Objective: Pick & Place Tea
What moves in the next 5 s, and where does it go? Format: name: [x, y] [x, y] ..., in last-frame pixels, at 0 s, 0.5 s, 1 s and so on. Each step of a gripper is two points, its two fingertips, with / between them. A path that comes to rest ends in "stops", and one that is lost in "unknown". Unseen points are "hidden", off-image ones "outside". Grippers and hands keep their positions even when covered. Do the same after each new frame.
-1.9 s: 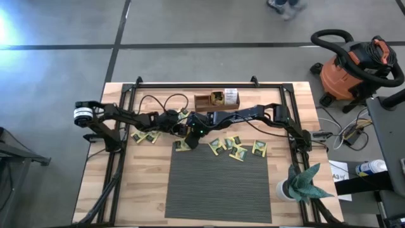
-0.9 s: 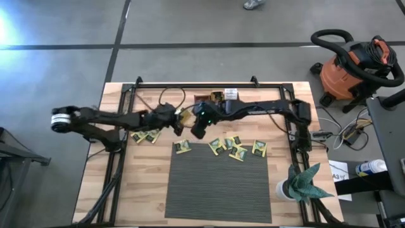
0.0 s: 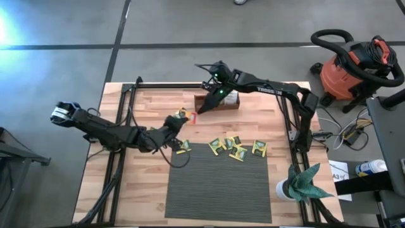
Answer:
orange tea packet: [189, 118] [193, 122] [198, 124] [199, 123] [197, 118] [191, 106] [193, 89] [197, 83] [198, 88] [200, 94] [201, 102]
robot's left gripper: [187, 118]/[187, 118] [192, 124]/[192, 124] [197, 125]/[197, 125] [198, 124]/[198, 124] [198, 124]/[198, 126] [177, 105]/[180, 108] [180, 102]/[183, 103] [188, 95]/[188, 97] [193, 94]/[193, 96] [198, 94]/[198, 95] [198, 97]/[198, 97]
robot's right gripper: [198, 113]/[198, 113] [198, 113]/[198, 114] [199, 116]/[199, 117] [200, 121]/[199, 122] [199, 120]/[199, 120] [194, 107]/[194, 107] [194, 88]/[194, 88] [202, 84]/[202, 84] [202, 95]/[202, 95] [202, 95]/[202, 95] [202, 98]/[203, 97]

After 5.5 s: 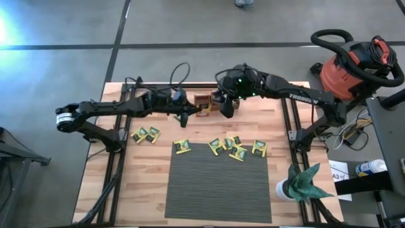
orange tea packet: [203, 110] [209, 108] [211, 108] [213, 105] [215, 100] stops
robot's left gripper: [201, 109]/[201, 109] [210, 108]/[210, 108] [210, 108]/[210, 108] [209, 106]/[210, 107] [202, 113]/[204, 116] [191, 110]/[193, 112] [187, 110]/[189, 112] stops
robot's right gripper: [212, 101]/[213, 96] [211, 106]/[211, 102] [213, 107]/[213, 105] [215, 104]/[215, 104] [219, 98]/[219, 98] [216, 98]/[216, 98] [219, 101]/[219, 101] [218, 101]/[218, 101] [219, 102]/[219, 100] [217, 97]/[218, 96] [215, 93]/[216, 93]

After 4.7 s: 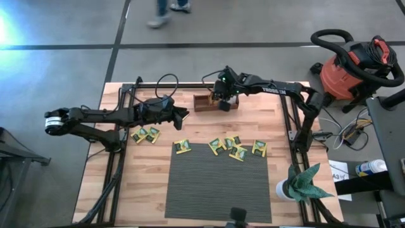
robot's right gripper: [217, 96]/[217, 95] [211, 100]/[212, 99] [205, 123]/[206, 122] [204, 124]/[205, 123] [205, 124]/[206, 123] [217, 136]/[218, 135] [218, 138]/[219, 138] [220, 149]/[220, 148] [227, 159]/[227, 157] [219, 154]/[219, 153] [225, 148]/[225, 147]

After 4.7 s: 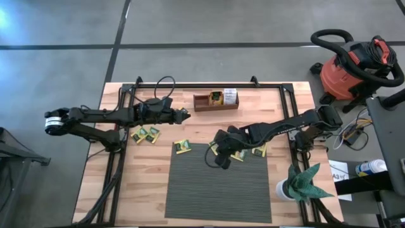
green and yellow tea packet: [259, 148] [259, 148] [259, 148] [259, 148] hidden hidden [246, 125] [246, 125] [241, 125] [235, 125] [230, 125]
robot's left gripper: [188, 115]/[191, 115] [188, 115]/[191, 115] [188, 115]/[191, 115] [188, 113]/[190, 113] [188, 112]/[190, 112] [187, 109]/[189, 110] [186, 108]/[189, 109] [185, 105]/[188, 105] stops
robot's right gripper: [217, 151]/[217, 150] [239, 149]/[240, 148] [256, 155]/[257, 154] [261, 152]/[262, 151] [251, 141]/[252, 140] [237, 128]/[238, 128] [236, 120]/[237, 120] [249, 127]/[250, 126] [247, 128]/[248, 127] [233, 129]/[234, 129] [224, 123]/[224, 123]

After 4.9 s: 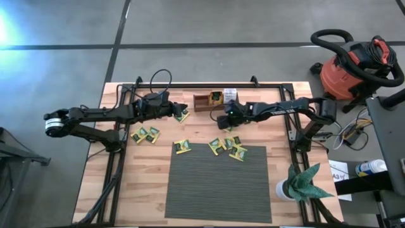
robot's left gripper: [185, 105]/[187, 105] [183, 101]/[186, 101] [186, 101]/[188, 101] [205, 116]/[207, 116] [211, 121]/[214, 122] [209, 117]/[212, 118] [217, 125]/[220, 125] stops
robot's right gripper: [224, 124]/[225, 124] [224, 120]/[225, 120] [237, 126]/[238, 125] [235, 128]/[236, 127] [232, 125]/[232, 124] [231, 127]/[233, 126] stops

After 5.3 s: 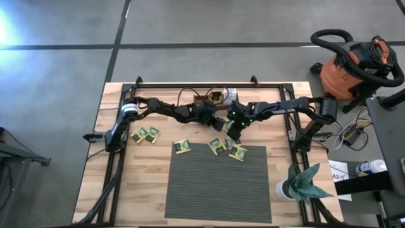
green and yellow tea packet: [228, 127] [227, 127] [227, 127] [220, 120] [207, 96] [202, 94] [202, 98] stops
robot's left gripper: [219, 124]/[222, 126] [220, 126]/[223, 128] [220, 126]/[223, 128] [221, 118]/[221, 118] [212, 87]/[212, 87] [198, 95]/[198, 95] [201, 94]/[201, 94] [200, 98]/[200, 98] [201, 95]/[201, 95] [199, 87]/[199, 90] [195, 99]/[196, 102]
robot's right gripper: [231, 130]/[233, 128] [230, 130]/[232, 128] [229, 129]/[230, 127] [231, 119]/[232, 117] [238, 110]/[240, 108] [238, 111]/[240, 109] stops

